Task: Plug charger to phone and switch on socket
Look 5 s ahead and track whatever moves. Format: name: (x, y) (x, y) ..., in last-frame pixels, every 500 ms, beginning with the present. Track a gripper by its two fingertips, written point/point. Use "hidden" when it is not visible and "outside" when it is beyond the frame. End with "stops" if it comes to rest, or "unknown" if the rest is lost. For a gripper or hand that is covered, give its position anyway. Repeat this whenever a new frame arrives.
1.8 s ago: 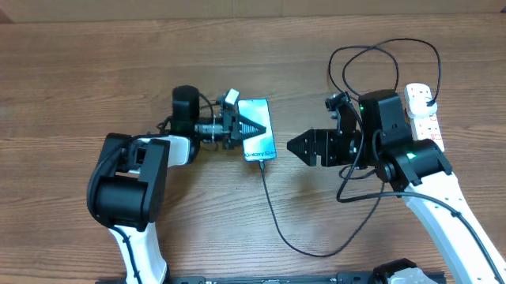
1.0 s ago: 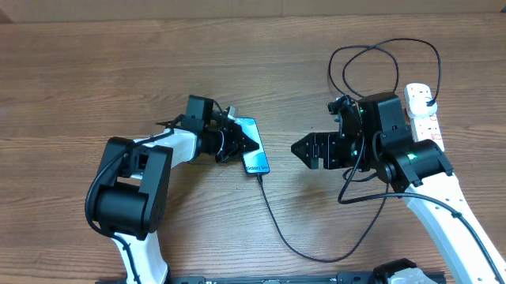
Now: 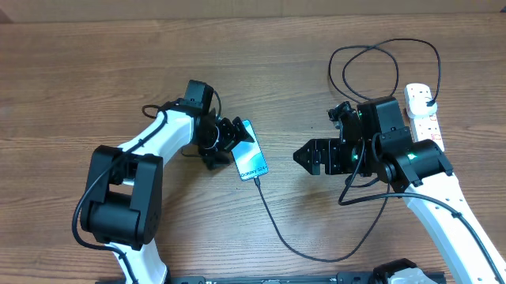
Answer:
robot's left gripper: (227, 161)/(250, 140) (196, 163)/(228, 146) (199, 134)/(243, 141) (204, 136)/(246, 141) (177, 122)/(223, 126) (111, 145)/(161, 142) (126, 166)/(170, 165) (135, 164)/(175, 163) (132, 168)/(171, 164) stops
robot's right gripper: (297, 157)/(326, 155) (300, 162)/(332, 159) (327, 166)/(365, 159) (328, 165)/(367, 158) (328, 165)/(368, 158) (328, 165)/(367, 159) (328, 165)/(368, 159) (328, 165)/(367, 159) (328, 165)/(367, 159) (328, 165)/(367, 159) (332, 144)/(373, 137)

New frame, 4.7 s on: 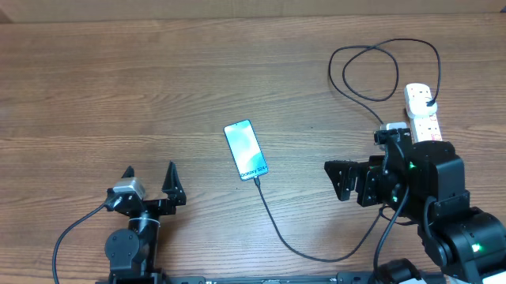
robot's right gripper: (328, 165)/(367, 159) (332, 148)/(372, 138) (333, 173)/(369, 157) (331, 172)/(367, 158) (330, 174)/(365, 160) (330, 174)/(365, 160) (330, 174)/(365, 160) (330, 174)/(365, 160) (330, 174)/(365, 160) (337, 170)/(374, 159) (337, 170)/(374, 159)

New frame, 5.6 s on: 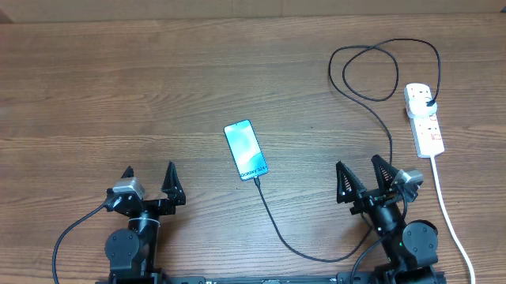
robot's right gripper: (342, 163)/(375, 157) (348, 117)/(388, 123) (357, 103)/(382, 109) (468, 113)/(468, 113) (450, 108)/(450, 108) (437, 117)/(437, 117) (436, 118)/(436, 118) (430, 121)/(430, 121) (429, 122)/(429, 122) (460, 114)/(460, 114) (442, 115)/(442, 115)

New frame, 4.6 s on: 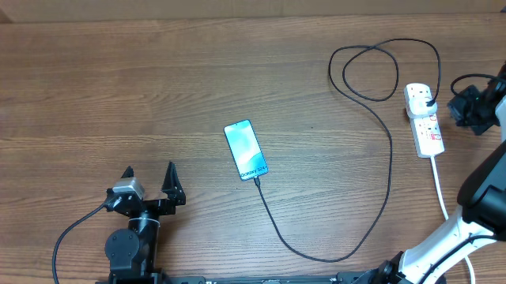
robot's right gripper: (456, 115)/(456, 115) (440, 114)/(440, 114) (438, 118)/(438, 118) (437, 122)/(437, 122) (437, 117)/(437, 117) (428, 122)/(428, 122) (418, 122)/(418, 122) (391, 123)/(394, 123) (363, 144)/(408, 147) (355, 113)/(400, 110) (348, 161)/(387, 154)

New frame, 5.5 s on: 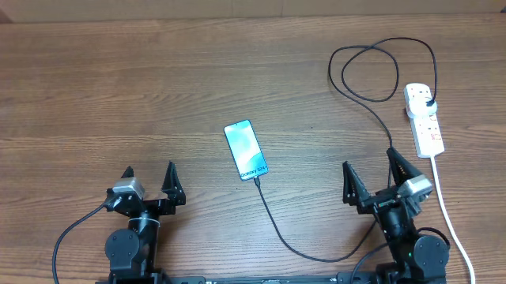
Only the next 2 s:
robot's right gripper: (348, 164)/(388, 150) (340, 169)/(378, 158) stops

